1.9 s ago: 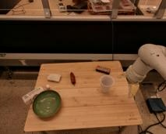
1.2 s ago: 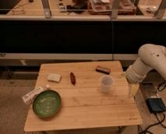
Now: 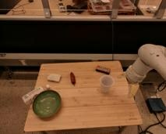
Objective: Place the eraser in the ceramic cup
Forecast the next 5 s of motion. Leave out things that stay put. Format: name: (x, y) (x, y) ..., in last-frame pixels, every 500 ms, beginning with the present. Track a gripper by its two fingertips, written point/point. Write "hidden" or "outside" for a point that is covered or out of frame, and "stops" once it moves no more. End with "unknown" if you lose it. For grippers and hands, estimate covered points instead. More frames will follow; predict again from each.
robot's right gripper: (127, 96)/(118, 78) (127, 92)/(118, 75) (116, 71)/(112, 54) (114, 67)/(112, 51) (111, 70)/(108, 54) (110, 72)/(107, 57) (112, 71)/(109, 56) (112, 70)/(109, 55) (110, 68)/(108, 52) (108, 73)/(106, 59) (107, 73)/(105, 59)

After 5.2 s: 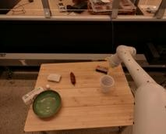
black and orange eraser: (103, 70) (103, 70) (103, 70) (103, 70) (103, 70) (101, 69) (103, 66) (106, 65) (109, 67) (112, 68) (112, 72)
robot's right gripper: (107, 73)/(105, 60) (108, 73)/(106, 60) (109, 74)/(107, 62) (109, 76)/(107, 64) (108, 75)/(107, 67) (107, 72)/(107, 71) (110, 68)/(110, 67) (112, 64)/(112, 63) (117, 62)/(117, 61) (122, 67)/(122, 66) (123, 75)/(123, 74)

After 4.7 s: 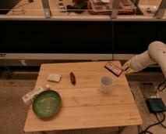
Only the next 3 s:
black and orange eraser: (114, 69) (111, 73) (109, 78) (107, 79) (108, 79) (109, 78) (110, 77)
robot's right gripper: (123, 70)/(122, 69) (122, 78)/(121, 77) (118, 80)/(117, 79) (117, 81)/(116, 80) (117, 80)/(116, 79) (118, 81)/(116, 77) (121, 85)/(115, 72)

